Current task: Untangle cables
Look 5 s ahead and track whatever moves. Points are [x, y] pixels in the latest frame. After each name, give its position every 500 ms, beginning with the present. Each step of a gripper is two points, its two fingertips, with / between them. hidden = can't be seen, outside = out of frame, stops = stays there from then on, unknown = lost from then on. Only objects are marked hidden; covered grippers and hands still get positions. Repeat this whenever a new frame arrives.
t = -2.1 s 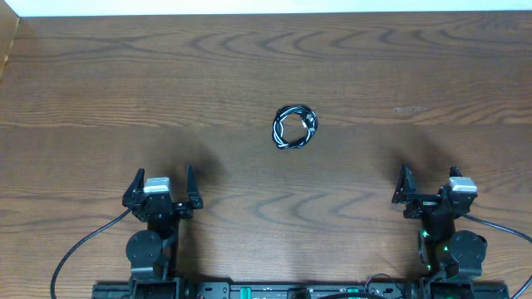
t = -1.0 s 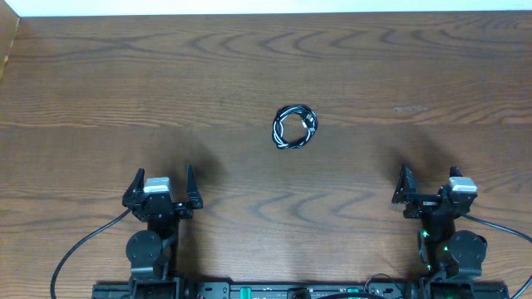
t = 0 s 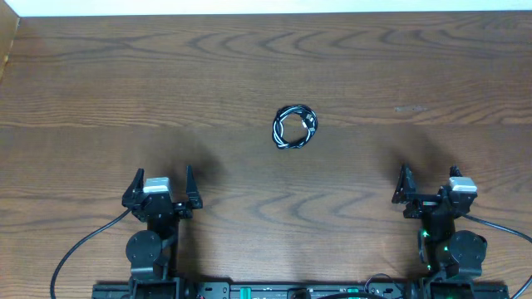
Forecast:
robot's left gripper: [144, 171]/[188, 167] [152, 168]/[196, 169] [157, 155]/[202, 160] [180, 113]/[221, 121] [230, 98]/[264, 110] [250, 99]/[282, 107] [254, 99]/[286, 101] [266, 107]/[280, 108] [269, 109]/[279, 110] [276, 113]/[284, 113] [284, 112]/[285, 112]
robot's right gripper: [404, 165]/[448, 167] [392, 168]/[434, 165] [389, 157]/[433, 149] [376, 132]/[415, 123] [362, 112]/[394, 108] [364, 102]/[388, 100] stops

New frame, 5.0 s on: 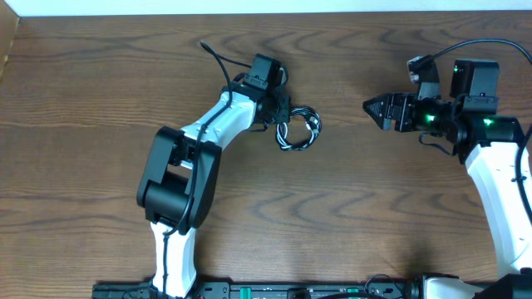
black cable: [298, 128] [276, 113] [256, 111] hidden hidden [260, 105] [259, 105] [257, 105] hidden [259, 102] [273, 100]
white cable: [298, 129] [276, 113] [256, 112] hidden hidden [260, 105] [259, 105] [257, 105] hidden [259, 102] [273, 100]
robot's left gripper: [284, 112]/[285, 112] [302, 95]/[303, 95] [272, 99]/[281, 99] [265, 123]/[275, 126] [260, 122]/[269, 126] [246, 114]/[257, 122] [243, 116]/[252, 124] [248, 119]/[254, 125] [251, 121]/[258, 129] [256, 123]/[257, 124] [285, 104]/[286, 104]
robot's right gripper: [363, 104]/[388, 103] [345, 100]/[369, 100] [338, 102]/[361, 107] [339, 102]/[363, 107] [339, 102]/[365, 107] [340, 101]/[366, 106] [341, 102]/[367, 107] [341, 102]/[367, 107] [341, 102]/[367, 107] [340, 102]/[366, 107] [332, 96]/[356, 99]

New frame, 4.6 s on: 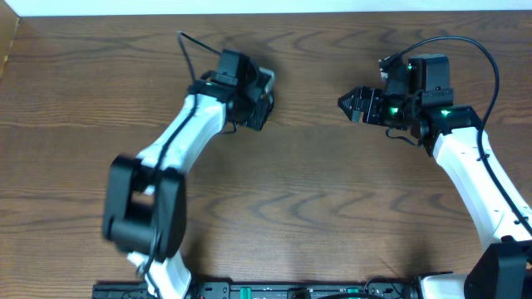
black cable: [259, 102] [278, 99] [297, 97] [305, 103] [312, 111] [319, 119] [318, 119] [316, 118] [314, 117] [317, 116] [320, 115]
white cable: [259, 102] [278, 99] [297, 96] [305, 103] [311, 111] [317, 119] [317, 120] [315, 120] [314, 121] [316, 122] [318, 124]
robot's left gripper: [263, 114]/[265, 115] [287, 105]/[289, 105] [298, 107]/[299, 107] [303, 107]/[304, 107] [300, 97]/[301, 97] [275, 88]/[276, 88] [259, 109]/[268, 109] [276, 104]/[287, 105] [288, 110]/[296, 111] [299, 108]/[304, 111] [305, 113]/[310, 113]
robot's right gripper: [339, 101]/[365, 106] [330, 95]/[351, 98] [310, 92]/[322, 95] [305, 95]/[306, 95] [329, 110]/[329, 110] [333, 115]/[333, 115] [328, 112]/[328, 112] stops

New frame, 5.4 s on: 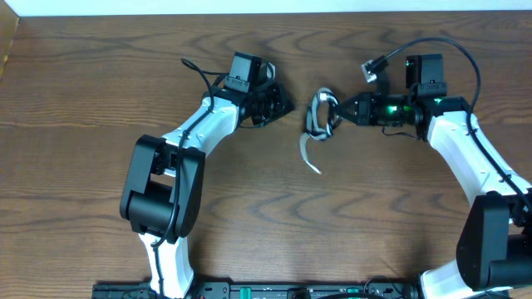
black cable: [322, 115] [347, 137] [352, 142] [352, 142] [356, 142] [355, 142] [331, 144] [311, 141] [298, 129] [298, 130] [307, 121]
white cable: [319, 125] [344, 145] [349, 149] [349, 149] [354, 149] [355, 149] [332, 149] [314, 146] [302, 136] [299, 136] [308, 131]
robot's left gripper: [292, 107]/[293, 106] [288, 109]/[289, 108] [310, 123]/[312, 122] [320, 127]/[328, 125] [325, 119]/[335, 118] [334, 126]/[335, 126] [321, 109]/[322, 109] [320, 92]/[322, 92] [298, 82]/[300, 82] [298, 83]/[300, 82] [302, 74]/[304, 74]
robot's right gripper: [336, 110]/[336, 110] [349, 120]/[378, 132] [381, 121]/[415, 132] [379, 117]/[414, 129] [378, 116]/[413, 127] [378, 116]/[413, 127] [363, 113]/[397, 122] [340, 114]/[370, 119] [323, 132]/[342, 121] [312, 136]/[324, 124] [303, 144]/[309, 134]

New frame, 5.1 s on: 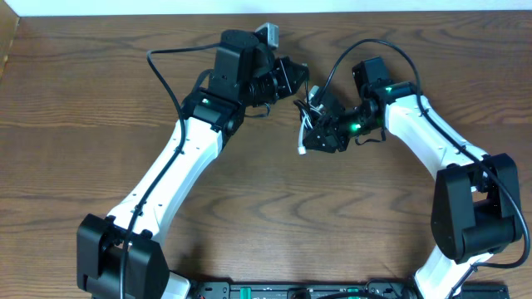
black cable: [309, 119] [308, 127] [314, 131] [318, 136] [318, 136] [320, 133] [327, 132] [328, 132] [328, 135] [326, 144] [316, 169]
white cable: [310, 130] [310, 131] [317, 130] [321, 133] [320, 134] [322, 132] [327, 131] [328, 131] [331, 133] [330, 144] [318, 177]
robot's left gripper: [304, 71]/[305, 70] [274, 71]/[287, 65] [242, 98]/[278, 90] [259, 100]/[293, 103] [268, 97]/[300, 102] [269, 100]/[301, 103] [269, 100]/[301, 103] [278, 105]/[310, 110] [282, 109]/[314, 114] [285, 115]/[316, 121] [297, 126]/[325, 133]
robot's right gripper: [302, 144]/[306, 136] [304, 142]/[304, 141] [304, 149]/[304, 149] [312, 140]/[312, 140] [315, 149]/[315, 149] [323, 142]/[350, 134] [330, 110]/[356, 108] [329, 100]/[353, 100] [342, 103]/[370, 106] [361, 104]/[388, 107] [361, 105]/[388, 108]

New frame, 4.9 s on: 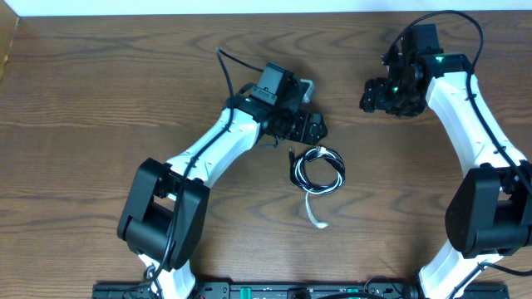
black cable: [316, 169] [316, 169] [316, 169] [316, 169] [316, 169] [316, 169] [315, 170] [313, 170] [312, 168] [307, 155] [303, 145]
white cable: [318, 177] [318, 177] [318, 177] [318, 177] [318, 177] [318, 177] [317, 177] [317, 178] [316, 175] [310, 163] [305, 153]
robot's left gripper: [297, 126]/[325, 133] [284, 135]/[310, 141] [286, 151]/[301, 154] [291, 157]/[308, 160] [291, 155]/[305, 157] [294, 156]/[306, 158] [296, 158]/[304, 160] [296, 164]/[302, 165] [295, 169]/[301, 170] [295, 166]/[296, 166] [300, 131]/[301, 131]
robot's right gripper: [361, 105]/[388, 108] [361, 104]/[388, 107] [362, 104]/[387, 106] [362, 102]/[387, 105] [362, 103]/[387, 106] [362, 104]/[387, 107] [362, 104]/[387, 107] [362, 107]/[388, 110] [361, 107]/[389, 110] [358, 108]/[385, 111] [330, 113]/[353, 112]

